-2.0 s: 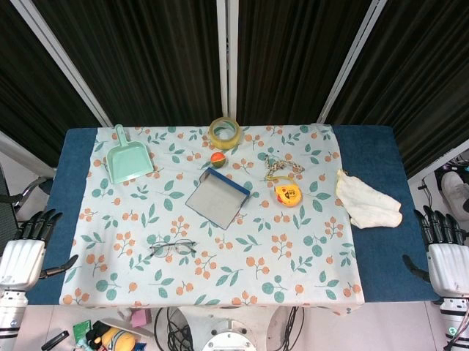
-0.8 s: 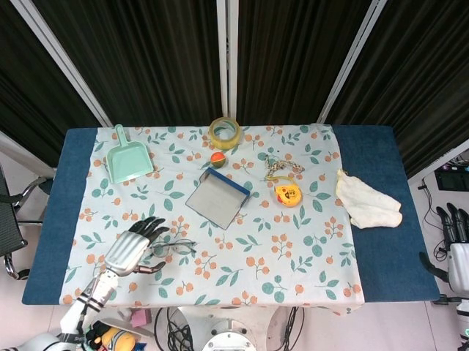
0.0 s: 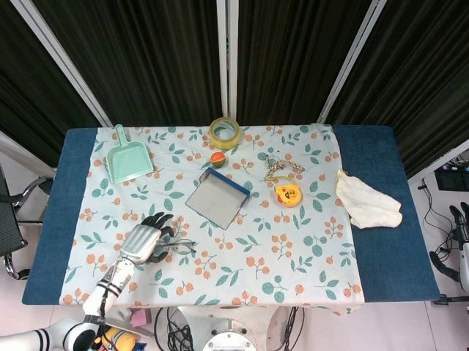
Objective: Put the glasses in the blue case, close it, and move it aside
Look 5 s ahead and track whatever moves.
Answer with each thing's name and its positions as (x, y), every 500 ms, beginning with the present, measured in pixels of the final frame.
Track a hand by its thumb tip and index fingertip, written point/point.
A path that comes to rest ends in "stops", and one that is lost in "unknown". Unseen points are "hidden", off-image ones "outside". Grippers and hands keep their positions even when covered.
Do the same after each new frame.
thin-framed glasses: (173, 248) (173, 248) (172, 248) (172, 246) (176, 237) (196, 218) (214, 203) (222, 197) (225, 196) (224, 192) (224, 192)
left robot hand: (167, 253)/(172, 235) (173, 250)/(176, 239) (171, 248)/(172, 241) (169, 245)/(170, 241) (174, 237)/(176, 232) (195, 216)/(200, 208) (213, 202)/(219, 192) (221, 196)/(229, 186) (224, 196)/(235, 184) (218, 194)/(231, 177) (204, 200)/(225, 168)
right robot hand: (431, 252)/(451, 206) (431, 252)/(451, 206) (429, 254)/(449, 208) (429, 254)/(449, 208) (430, 254)/(450, 208) (432, 253)/(453, 208) (431, 251)/(453, 206) (434, 250)/(458, 205) (437, 252)/(461, 205) stops

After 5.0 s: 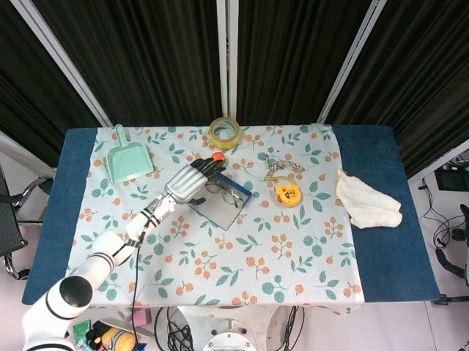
thin-framed glasses: (224, 192) (224, 192) (224, 192) (224, 192) (225, 190) (230, 188) (237, 184) (240, 183) (228, 190) (191, 208) (178, 215)
blue glasses case: (220, 198) (220, 198) (220, 198) (220, 198) (222, 197) (228, 193) (235, 189) (238, 187) (226, 191) (191, 207) (179, 217)
left robot hand: (204, 200)/(225, 168) (184, 224)/(206, 191) (191, 222)/(213, 190) (197, 214)/(217, 190) (200, 210)/(213, 194) (204, 206)/(216, 190) (213, 202)/(223, 188) (220, 200)/(225, 191) (209, 202)/(211, 196) (172, 215)/(174, 210) (164, 222)/(166, 216)
right robot hand: (437, 249)/(462, 205) (433, 249)/(455, 205) (435, 249)/(457, 205) (436, 248)/(459, 204) (436, 250)/(459, 206) (437, 250)/(460, 207) (442, 251)/(464, 210) (449, 250)/(467, 216) (445, 250)/(466, 211) (431, 249)/(453, 206) (429, 250)/(451, 207)

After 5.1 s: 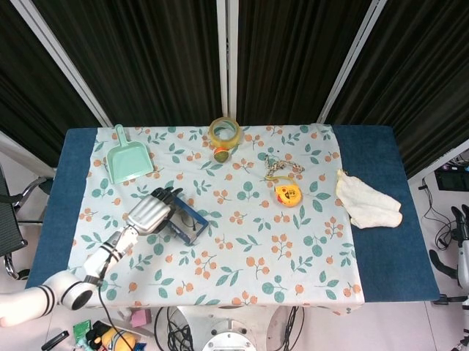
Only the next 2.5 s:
thin-framed glasses: (180, 214) (190, 203) hidden hidden hidden hidden
blue glasses case: (181, 218) (191, 204) (196, 197) (198, 193) stops
left robot hand: (167, 222)/(169, 216) (177, 208)/(182, 196) (183, 200)/(196, 181) (187, 193)/(202, 170) (187, 191)/(208, 152) (181, 195)/(194, 151)

